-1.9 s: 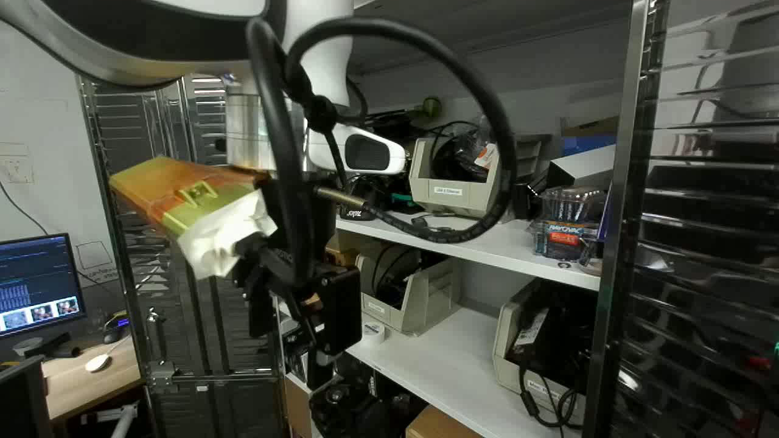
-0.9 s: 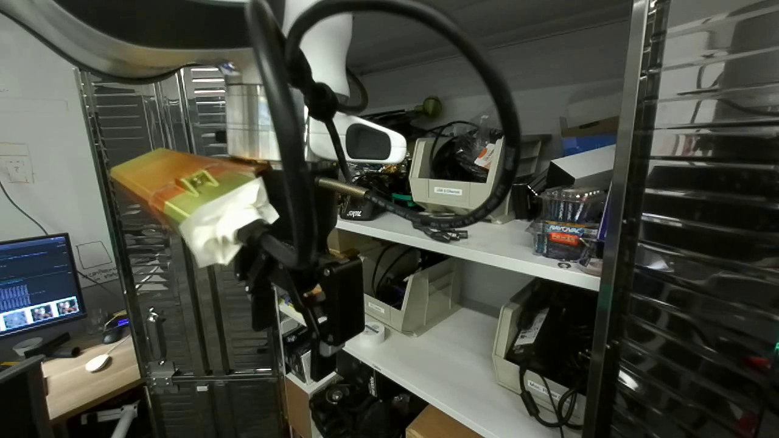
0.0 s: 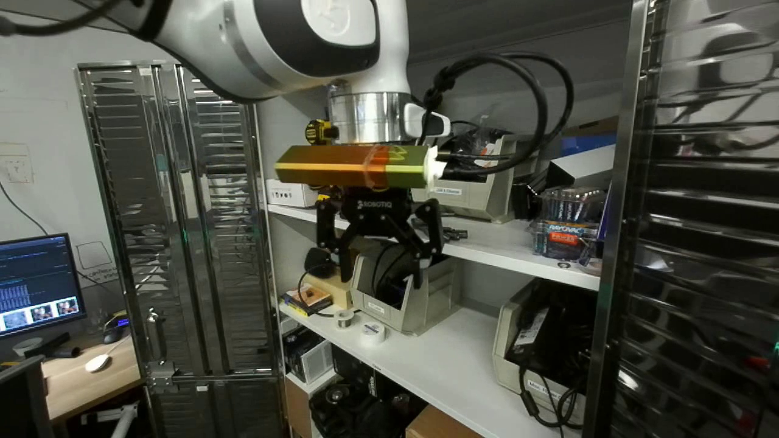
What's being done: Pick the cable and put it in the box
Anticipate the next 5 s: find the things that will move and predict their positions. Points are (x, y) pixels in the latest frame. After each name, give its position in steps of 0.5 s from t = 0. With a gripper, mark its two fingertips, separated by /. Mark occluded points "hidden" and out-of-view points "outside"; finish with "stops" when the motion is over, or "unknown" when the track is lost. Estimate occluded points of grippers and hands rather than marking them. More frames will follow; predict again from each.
black cable bundle: (439, 230) (439, 230) (439, 230) (439, 230) (439, 230) (445, 231) (455, 235) (446, 252) (432, 257) (420, 256) (398, 238)
gripper: (417, 287)/(350, 282) (434, 234)/(381, 241) (447, 218)/(399, 226) (442, 228)/(399, 232) (434, 229)/(401, 234) (431, 227)/(416, 231) (443, 229)/(429, 233) (444, 237)/(427, 241) (433, 234)/(416, 238) (426, 237)/(410, 239) (401, 230)/(385, 229)

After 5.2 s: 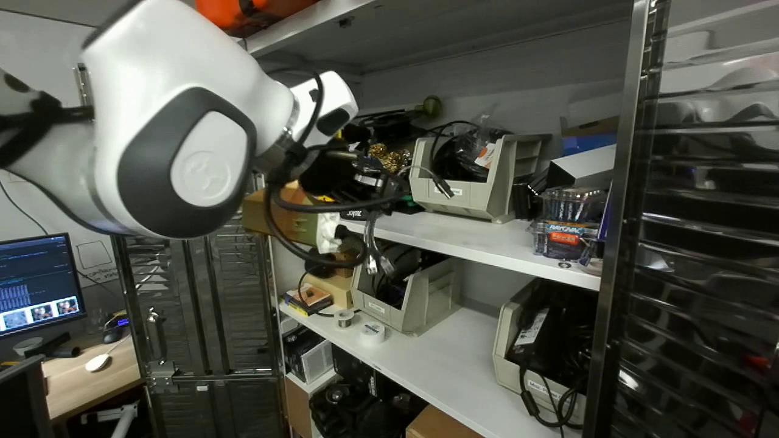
black cable bundle: (387, 227) (416, 168) (444, 108) (445, 115) (442, 133) (458, 130) (463, 134) (463, 141) (462, 146) stops
gripper: (388, 210)/(372, 208) (401, 113)/(386, 112) (449, 90)/(433, 89) (432, 120)/(419, 118) (442, 122)/(431, 118) (469, 121)/(458, 117) (453, 122)/(444, 118) (462, 126)/(452, 122) (469, 125)/(448, 115) (470, 129)/(447, 119) (457, 138)/(434, 130)

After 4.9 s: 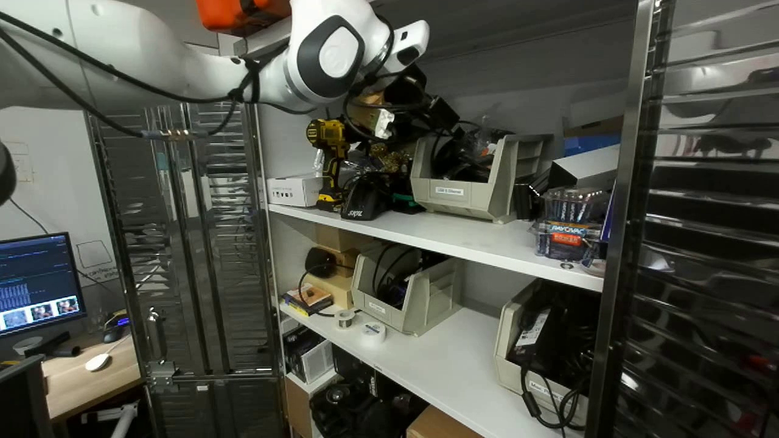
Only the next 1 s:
gripper: (461, 136)/(437, 127) (416, 202)/(392, 194) (337, 276)/(307, 259)

